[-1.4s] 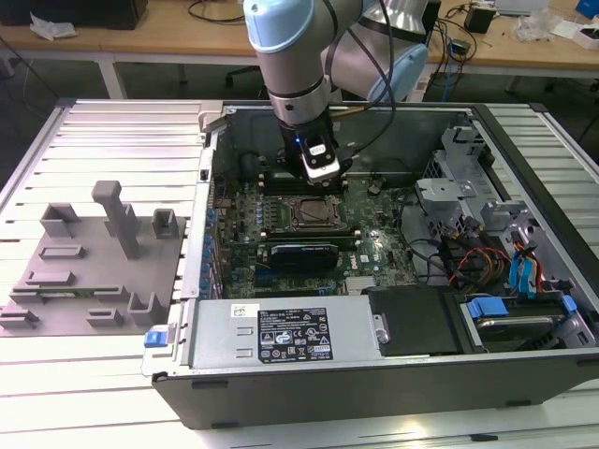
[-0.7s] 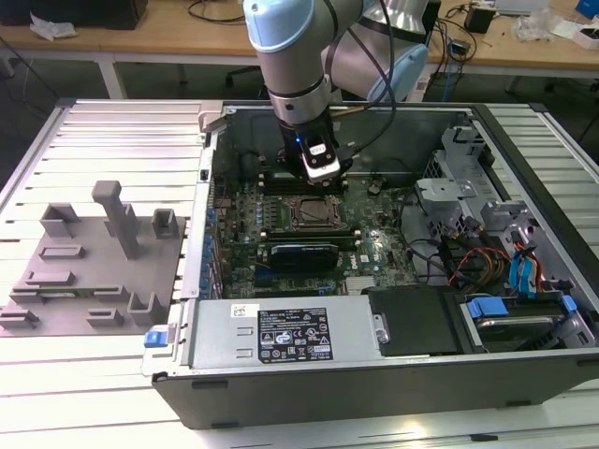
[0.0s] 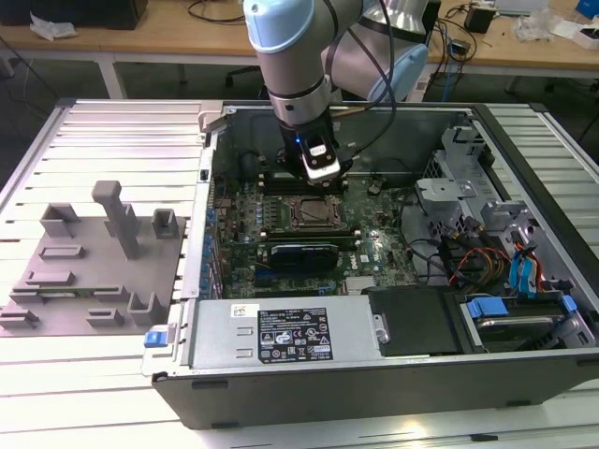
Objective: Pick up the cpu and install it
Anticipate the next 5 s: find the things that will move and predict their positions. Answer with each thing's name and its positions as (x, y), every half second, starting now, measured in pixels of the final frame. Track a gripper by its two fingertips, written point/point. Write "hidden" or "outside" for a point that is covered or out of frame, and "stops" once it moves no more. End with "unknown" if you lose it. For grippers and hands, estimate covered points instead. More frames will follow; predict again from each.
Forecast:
gripper: (322, 194)/(322, 194) (322, 195)/(322, 195) (322, 195)/(322, 195) (323, 193)/(322, 193) (323, 188)/(323, 188) (325, 180)/(324, 180) (325, 175)/(325, 175) (324, 175)/(324, 175) (315, 177)/(315, 177) (307, 179)/(307, 179) (307, 179)/(307, 179)

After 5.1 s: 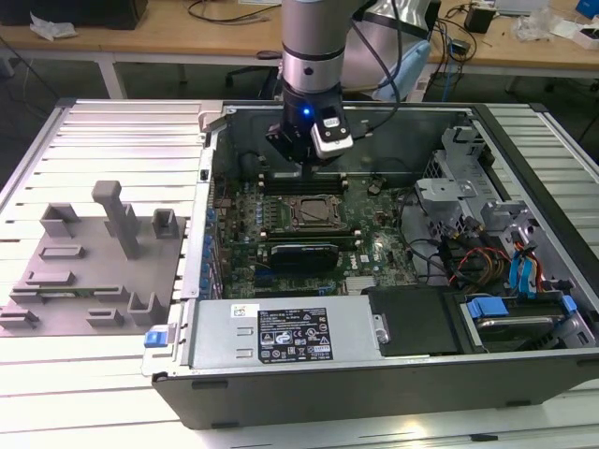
gripper: (307, 180)/(307, 180) (307, 183)/(307, 183) (311, 184)/(311, 184) (316, 187)/(315, 187) (317, 191)/(316, 191) (317, 197)/(317, 197) (318, 200)/(318, 200) (319, 196)/(318, 196) (320, 189)/(319, 189) stops

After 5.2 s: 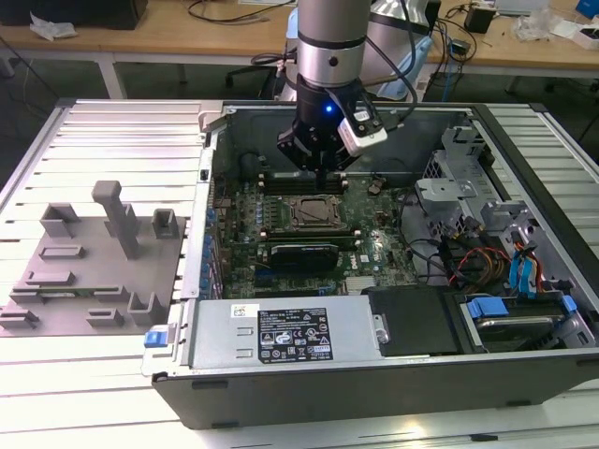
gripper: (320, 189)/(320, 189) (320, 192)/(320, 192) (321, 195)/(320, 195) (321, 199)/(321, 199) (322, 203)/(321, 203) (322, 209)/(321, 209) (321, 212)/(321, 212) (320, 212)/(320, 212) (318, 216)/(317, 216) stops

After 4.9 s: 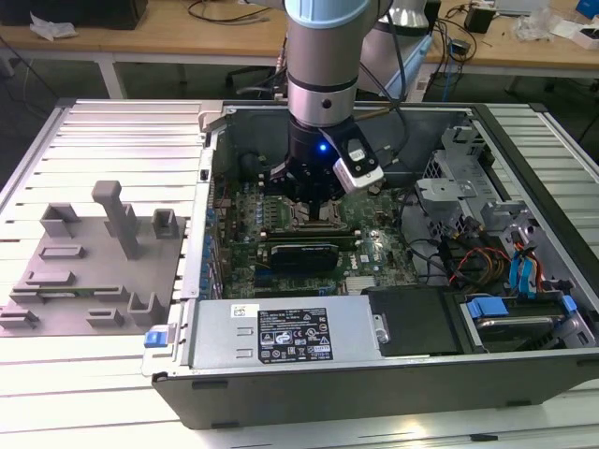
gripper: (313, 218)/(313, 218) (313, 218)/(313, 218) (311, 219)/(311, 219) (307, 221)/(307, 222) (302, 223)/(302, 223) (302, 224)/(301, 224) (299, 223)/(299, 223) (297, 225)/(297, 225) (295, 226)/(295, 226) (293, 228)/(293, 228) (289, 229)/(289, 229)

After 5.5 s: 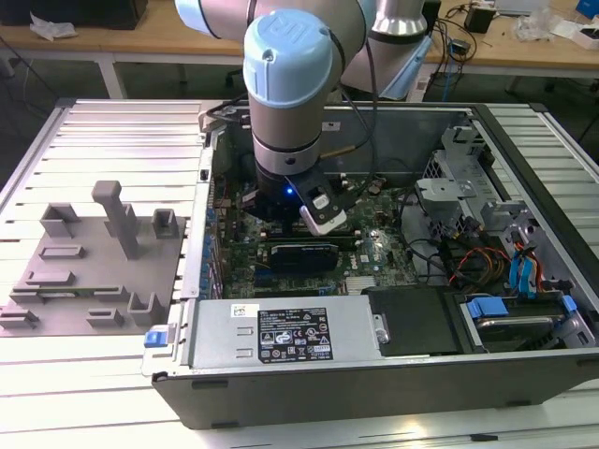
gripper: (287, 229)/(287, 229) (287, 228)/(286, 228) (287, 228)/(286, 228) (287, 226)/(287, 226) (287, 224)/(286, 224) (292, 221)/(291, 221) (310, 220)/(310, 220) (313, 211)/(313, 211) (317, 207)/(317, 207) stops

